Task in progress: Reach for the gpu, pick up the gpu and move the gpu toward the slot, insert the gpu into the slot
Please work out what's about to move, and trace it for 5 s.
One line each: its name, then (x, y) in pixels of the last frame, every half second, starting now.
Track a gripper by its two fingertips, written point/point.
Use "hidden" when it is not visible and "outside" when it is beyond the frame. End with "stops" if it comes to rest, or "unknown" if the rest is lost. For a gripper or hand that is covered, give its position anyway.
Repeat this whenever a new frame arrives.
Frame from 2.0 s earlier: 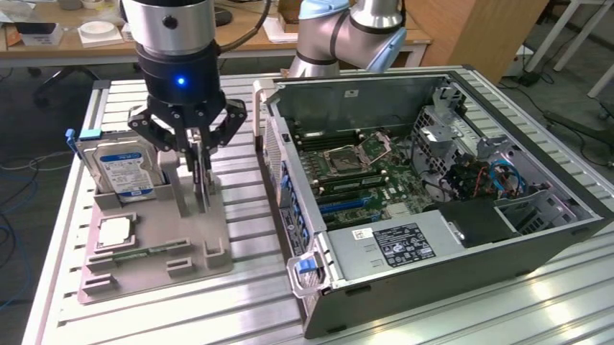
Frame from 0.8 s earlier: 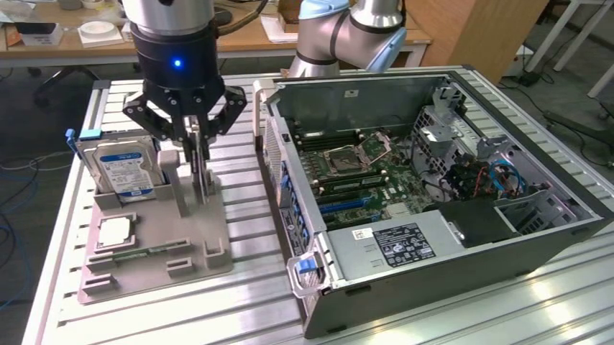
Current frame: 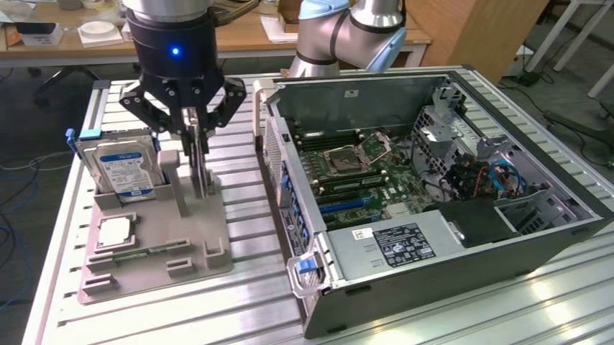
graphics card: (198, 158) (196, 150) (195, 141) (193, 133) (191, 124) (189, 116) (190, 109) (203, 108) (215, 107) (227, 107) (240, 106)
gripper: (203, 153)/(190, 155) (203, 150)/(189, 151) (201, 141)/(188, 142) (199, 128)/(185, 129) (197, 116)/(182, 117) (196, 111)/(181, 112) (197, 111)/(182, 112) (206, 111)/(191, 111) (218, 110)/(204, 110) (230, 109)/(216, 109) (247, 107)/(234, 108)

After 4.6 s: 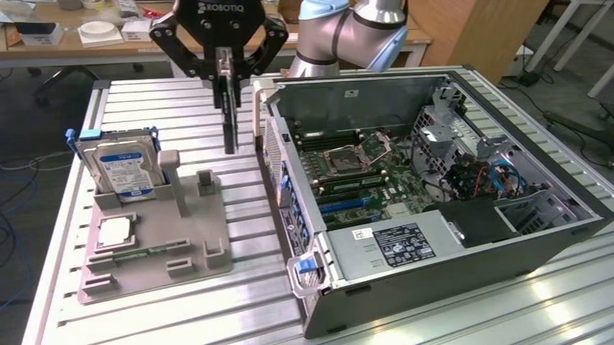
graphics card: (229, 106) (242, 106) (255, 105) (268, 104) (279, 103) (287, 102) (296, 102) (304, 101) (311, 100) (317, 100) (324, 99)
gripper: (232, 109)/(218, 109) (249, 107)/(236, 108) (260, 106)/(246, 107) (272, 105)/(259, 106) (282, 104)/(269, 105) (289, 103)/(276, 104) (296, 102)/(283, 103) (303, 102)/(290, 102) (307, 101)/(294, 102) (315, 101)/(303, 101) (322, 100)/(310, 101)

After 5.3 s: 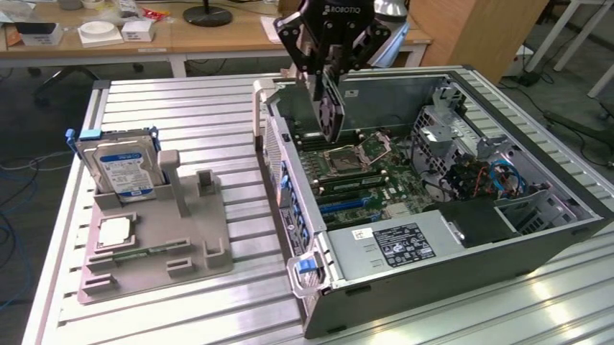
graphics card: (328, 99) (337, 98) (345, 98) (357, 97) (370, 96) (382, 95) (392, 94) (402, 94) (412, 93) stops
gripper: (326, 100)/(314, 101) (333, 100)/(321, 101) (341, 100)/(330, 100) (350, 99)/(339, 100) (364, 98)/(353, 99) (377, 97)/(366, 98) (390, 97)/(379, 97) (401, 96)/(391, 97) (411, 95)/(401, 96) (416, 95)/(406, 96) (416, 95)/(406, 96)

